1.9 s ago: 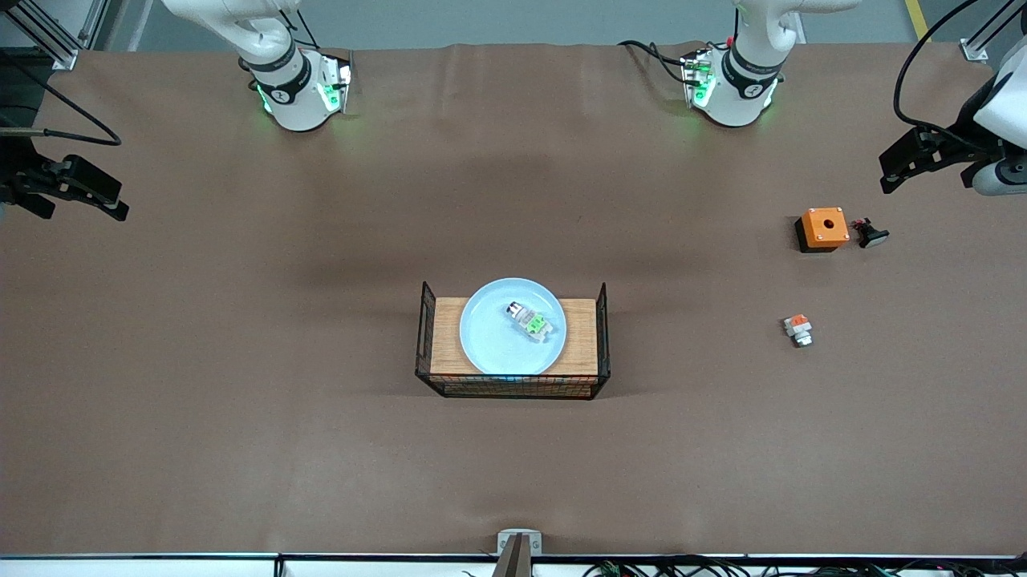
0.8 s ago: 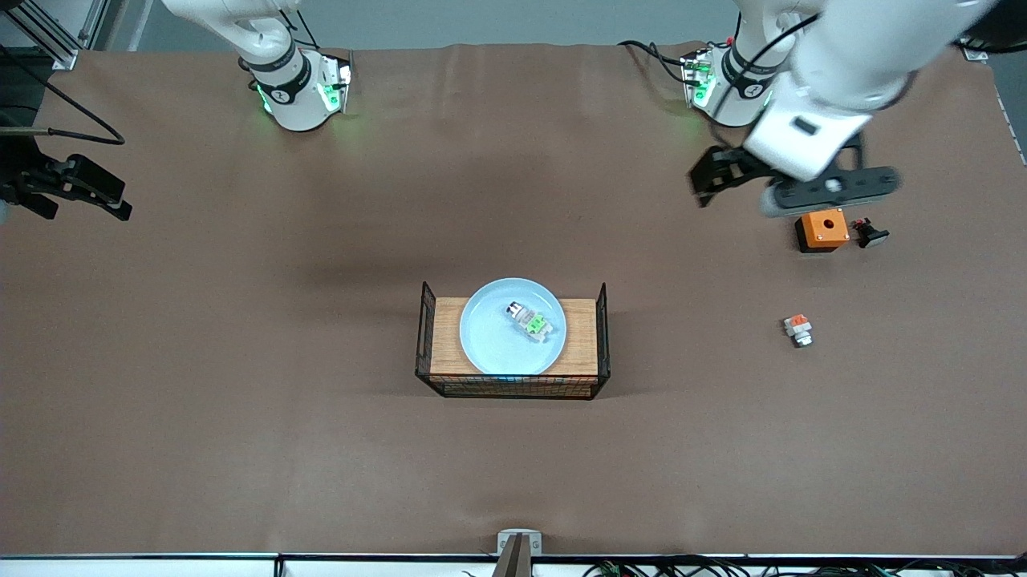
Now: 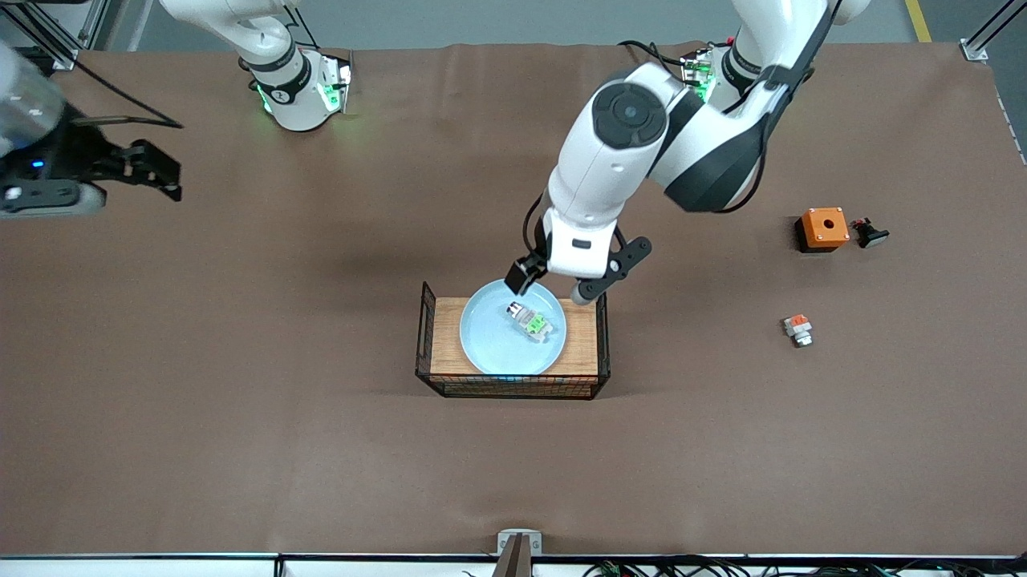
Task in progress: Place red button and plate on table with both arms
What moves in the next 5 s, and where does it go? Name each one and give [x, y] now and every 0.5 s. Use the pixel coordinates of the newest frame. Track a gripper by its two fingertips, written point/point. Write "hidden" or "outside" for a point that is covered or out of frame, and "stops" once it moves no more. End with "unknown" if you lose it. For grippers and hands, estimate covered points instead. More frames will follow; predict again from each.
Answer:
white and green push button: [531, 322] [531, 322] [531, 322] [531, 322] [610, 308] [753, 309] [818, 307] [844, 317] [850, 323] [855, 327] [866, 331]
robot's left gripper: [520, 289]/[561, 258] [520, 328]/[549, 296] [519, 333]/[539, 311] [523, 330]/[537, 315] [595, 316]/[611, 298] [741, 320]/[761, 303] [806, 315]/[828, 301] [837, 321]/[858, 308] [834, 333]/[853, 323] [834, 331]/[854, 324] [856, 336]/[875, 332]
robot's right gripper: [106, 200]/[175, 196] [174, 168]/[244, 169] [220, 153]/[281, 165] [338, 130]/[383, 156] [433, 160]/[459, 196] [468, 210]/[488, 247] [492, 233]/[510, 271] [496, 237]/[513, 275] [498, 238]/[516, 277] [499, 241]/[517, 279] [501, 254]/[514, 285]

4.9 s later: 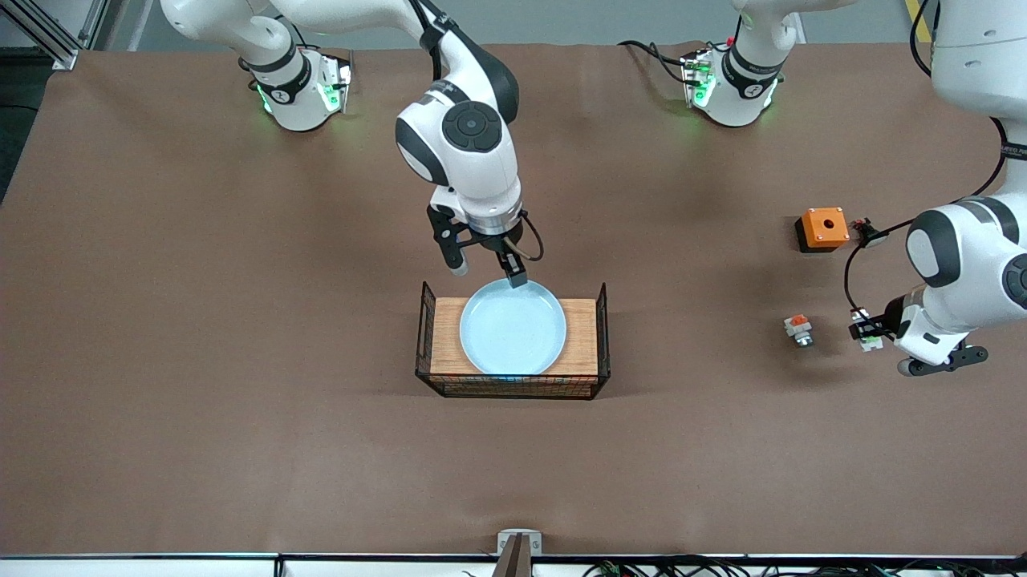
light blue plate: [513, 329] [513, 329] [518, 327] [523, 324] [506, 298] [424, 276] [308, 287] [287, 303] [268, 319] [259, 332] [261, 335]
robot's left gripper: [855, 335]/[875, 330] [850, 340]/[869, 336] [843, 347]/[871, 339] [866, 349]/[911, 338] [892, 310]/[940, 295] [887, 269]/[943, 257] [884, 247]/[947, 239] [881, 238]/[946, 230] [872, 203]/[938, 193] [881, 188]/[946, 177] [875, 180]/[941, 169]
robot's right gripper: [501, 252]/[516, 284] [499, 267]/[511, 296] [508, 279]/[511, 285] [513, 281]/[514, 283] [496, 249]/[497, 250] [381, 224]/[382, 225] [251, 264]/[252, 265] [199, 310]/[201, 310] [207, 326]/[208, 326] [211, 329]/[212, 329] [213, 338]/[215, 338]

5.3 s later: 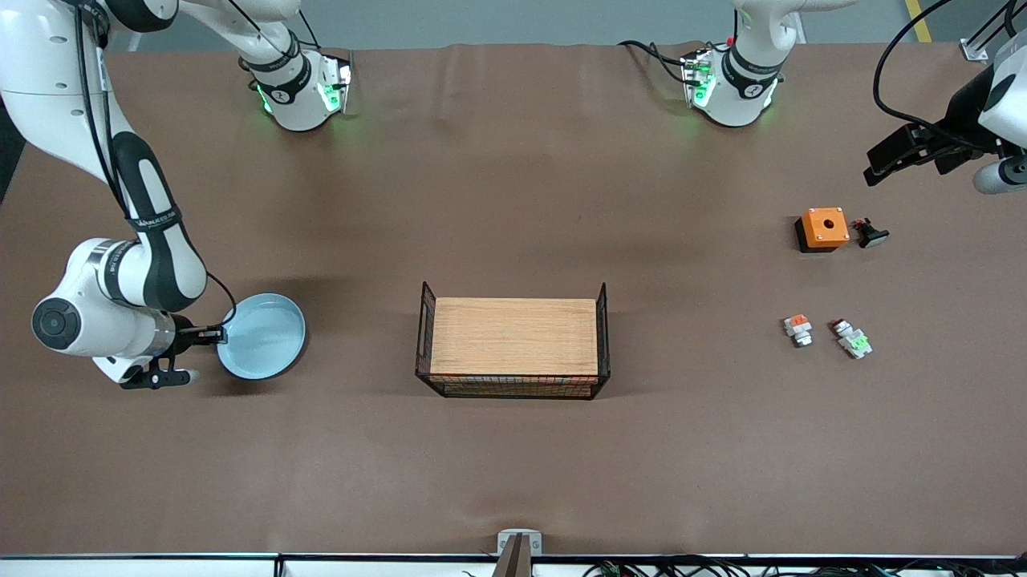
robot's right gripper: [207, 340]/[222, 339] [168, 340]/[213, 335] [120, 291]/[171, 285] [117, 289]/[168, 283] [115, 291]/[167, 285] [117, 299]/[170, 292] [106, 273]/[166, 277] [97, 225]/[160, 230] [76, 208]/[140, 215] [67, 209]/[131, 217] [65, 209]/[129, 217]

